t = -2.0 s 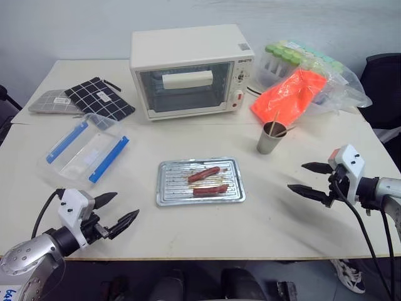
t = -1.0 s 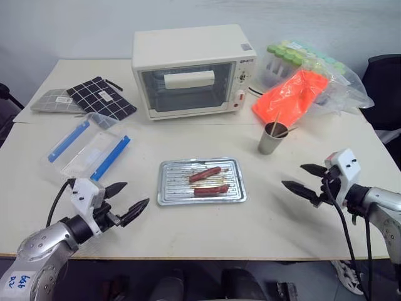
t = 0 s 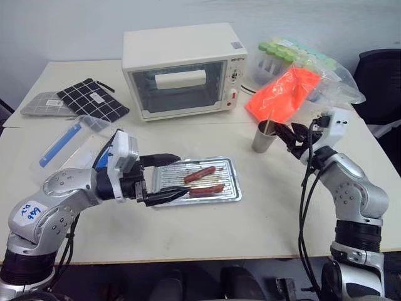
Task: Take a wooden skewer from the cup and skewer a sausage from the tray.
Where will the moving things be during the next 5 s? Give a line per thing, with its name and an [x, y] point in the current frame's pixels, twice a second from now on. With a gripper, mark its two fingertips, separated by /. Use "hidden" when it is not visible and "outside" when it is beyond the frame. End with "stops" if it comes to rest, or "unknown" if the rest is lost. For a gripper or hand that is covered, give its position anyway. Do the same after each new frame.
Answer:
wooden skewer: [274, 133] [274, 133] [274, 131] [284, 100] [238, 116] [216, 115] [217, 114] [223, 109] [208, 113] [182, 122] [157, 142]
left gripper: [181, 158]/[191, 188] [182, 155]/[193, 186] [184, 153]/[195, 182] [190, 147]/[201, 179] [203, 124]/[218, 157] [215, 109]/[226, 129] [214, 109]/[224, 122] [218, 110]/[222, 116] [202, 115]/[205, 120] [175, 125]/[177, 129] [151, 142]/[154, 146]
right gripper: [291, 123]/[274, 124] [282, 123]/[274, 125] [280, 120]/[278, 122] [301, 76]/[299, 79] [259, 87]/[257, 90] [239, 87]/[237, 90] [240, 86]/[238, 89] [244, 80]/[242, 84] [243, 92]/[240, 96] [240, 113]/[234, 118] [232, 139]/[224, 154]

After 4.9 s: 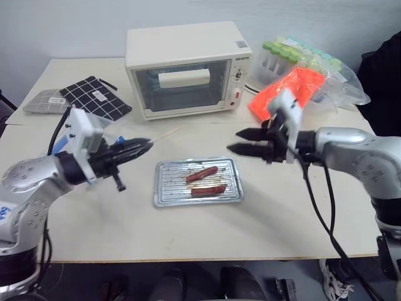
wooden skewer: [157, 139] [160, 151] [162, 153] [165, 151] [168, 151] [170, 152] [168, 155] [171, 164] [179, 162] stops
red sausage: [209, 190] [208, 190] [206, 191] [206, 191] [206, 191] [208, 188] [221, 173] [233, 162] [231, 161] stops
left gripper: [151, 140]/[154, 144] [151, 152]/[154, 157] [153, 155]/[154, 159] [155, 152]/[157, 156] [157, 152]/[159, 157] [159, 153]/[161, 158] [156, 156]/[158, 160] [157, 163]/[158, 168] [164, 161]/[166, 166] stops
right gripper: [236, 134]/[226, 147] [217, 161]/[214, 181] [207, 175]/[206, 197] [203, 180]/[203, 199] [203, 185]/[203, 198] [208, 183]/[207, 193] [222, 168]/[221, 178] [236, 158]/[235, 168] [235, 157]/[234, 167] stops

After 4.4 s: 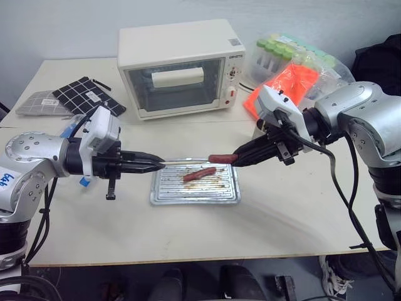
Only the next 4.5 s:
wooden skewer: [180, 162] [181, 162] [182, 162] [183, 162] [193, 163] [202, 165] [174, 159] [83, 140] [73, 152] [75, 163]
red sausage: [227, 159] [228, 160] [228, 162] [228, 164] [222, 165] [218, 167] [189, 155] [93, 131] [80, 143] [82, 154]
left gripper: [165, 161]/[166, 166] [165, 160]/[166, 165] [166, 160]/[166, 164] [167, 160]/[168, 164] [178, 160]/[178, 165] [187, 162]/[187, 167] [158, 160]/[159, 165] [73, 148]/[77, 151] [55, 150]/[66, 154] [46, 156]/[65, 164]
right gripper: [232, 154]/[231, 165] [233, 156]/[231, 166] [233, 157]/[232, 168] [233, 159]/[231, 170] [229, 160]/[227, 171] [221, 161]/[222, 174] [224, 135]/[225, 148] [225, 118]/[222, 137] [221, 118]/[218, 143] [219, 119]/[216, 146]

